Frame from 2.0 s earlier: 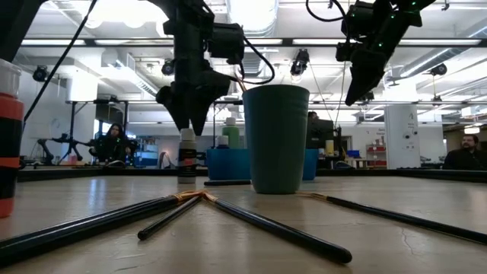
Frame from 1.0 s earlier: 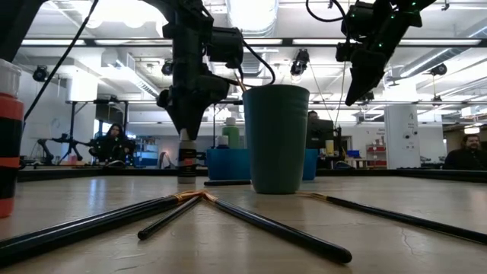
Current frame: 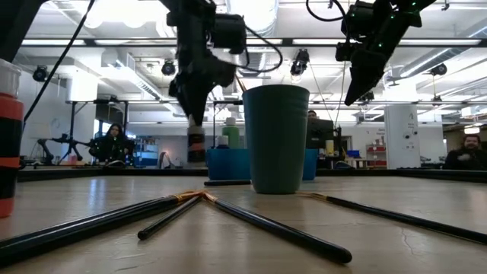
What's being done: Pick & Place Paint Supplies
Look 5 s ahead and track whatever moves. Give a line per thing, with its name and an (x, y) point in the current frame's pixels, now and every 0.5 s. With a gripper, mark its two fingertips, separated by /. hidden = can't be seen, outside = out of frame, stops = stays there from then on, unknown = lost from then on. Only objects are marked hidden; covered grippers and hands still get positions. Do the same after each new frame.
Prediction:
small paint bottle with black and orange bands: (196, 142) (229, 100) (239, 107) (240, 121) (241, 134) (239, 141) (237, 148) (236, 154) (236, 156) stops
robot's left gripper: (195, 126)/(199, 124) (223, 88)/(227, 85) (235, 96)/(238, 94) (235, 112)/(237, 111) (235, 121)/(239, 121) (233, 132)/(236, 132) (233, 136)/(238, 136) (231, 140)/(235, 139) (232, 142)/(236, 142) stops

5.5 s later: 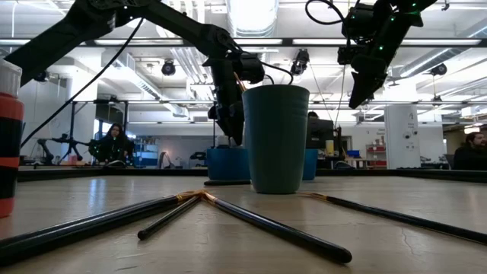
robot's left gripper: (234, 143)/(238, 144) (233, 143)/(237, 144) (233, 134)/(238, 134) (207, 93)/(212, 91) (175, 47)/(180, 38) (85, 39)/(71, 24) outside outside outside outside outside
robot's right gripper: (349, 108)/(351, 109) (349, 108)/(351, 109) (349, 108)/(351, 109) (349, 108)/(351, 109) (345, 106)/(348, 108) (341, 104)/(349, 108) (338, 102)/(350, 109) stops

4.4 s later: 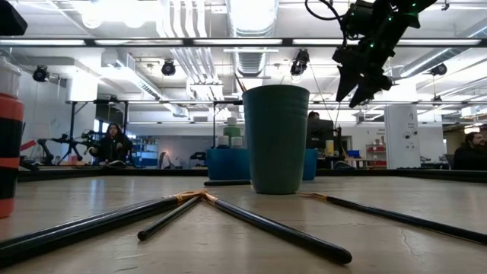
robot's left gripper: outside outside outside outside outside outside outside outside outside outside (124, 64)/(118, 58)
robot's right gripper: (337, 102)/(349, 108) (335, 101)/(350, 108) (334, 101)/(349, 108) (332, 99)/(347, 107) (331, 99)/(346, 107) (331, 98)/(346, 106) (330, 98)/(346, 106) (330, 98)/(346, 106) (330, 98)/(346, 106) (327, 100)/(338, 107) (292, 68)/(296, 79)

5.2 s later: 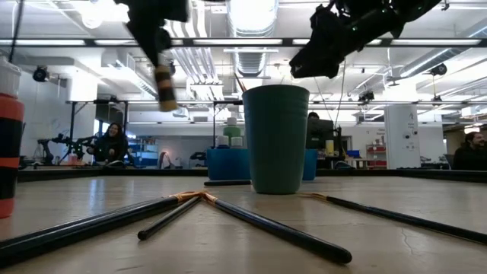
yellow paint bottle with black bands: (164, 83) (228, 84) (248, 84) (253, 83) (252, 83) (250, 84) (252, 84) (254, 84) (256, 86) hidden hidden
robot's left gripper: (163, 72)/(159, 68) (222, 74)/(222, 71) (240, 74)/(241, 71) (242, 73)/(244, 70) (240, 74)/(241, 71) (239, 76)/(241, 72) (242, 74)/(244, 70) (242, 74)/(244, 69) (239, 74)/(243, 68) (239, 54)/(243, 48) (248, 50)/(255, 45)
robot's right gripper: (289, 65)/(292, 77) (280, 53)/(284, 65) (268, 61)/(274, 71) (253, 79)/(261, 87) (240, 76)/(247, 81) (239, 74)/(244, 77) (239, 75)/(244, 78) (241, 79)/(245, 82) (245, 83)/(249, 84) (254, 79)/(258, 81) (254, 98)/(258, 100)

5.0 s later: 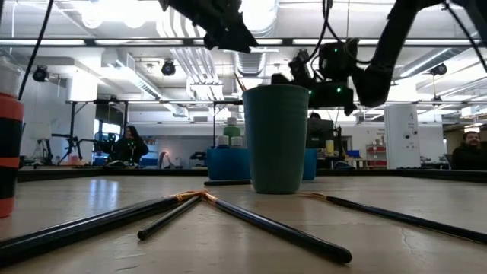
robot's left gripper: (248, 50)/(255, 45) (240, 67)/(248, 62) (234, 55)/(237, 52) (248, 66)/(247, 61) (260, 76)/(259, 71) (263, 76)/(263, 70) stops
robot's right gripper: (254, 98)/(258, 100) (251, 107)/(255, 109) (261, 88)/(262, 90) (265, 86)/(264, 89) (264, 87)/(263, 90) (264, 88)/(263, 91) (264, 90)/(263, 93) stops

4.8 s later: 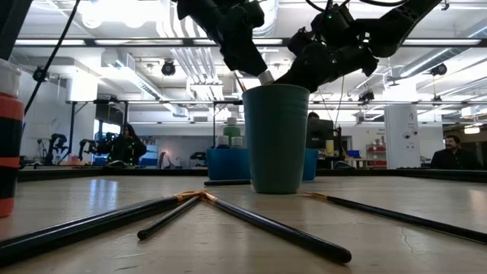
yellow paint bottle with black bands: (277, 95) (277, 96) (270, 100) (266, 103) (264, 104) (263, 103) (263, 103) (267, 97) hidden hidden hidden
robot's left gripper: (264, 76)/(264, 69) (264, 76)/(264, 69) (265, 84)/(265, 78) (260, 87)/(259, 81) (256, 90)/(256, 84) (257, 90)/(257, 85) (258, 89)/(257, 86) (256, 85)/(255, 82) (254, 96)/(255, 94) (256, 104)/(258, 103) (246, 119)/(247, 118)
robot's right gripper: (264, 91)/(263, 94) (265, 92)/(264, 95) (260, 89)/(259, 92) (256, 99)/(255, 101) (255, 97)/(254, 99) (254, 94)/(253, 97) (255, 95)/(254, 98) (275, 97)/(277, 100) (312, 86)/(319, 88) (331, 97)/(341, 99) (336, 101)/(346, 101)

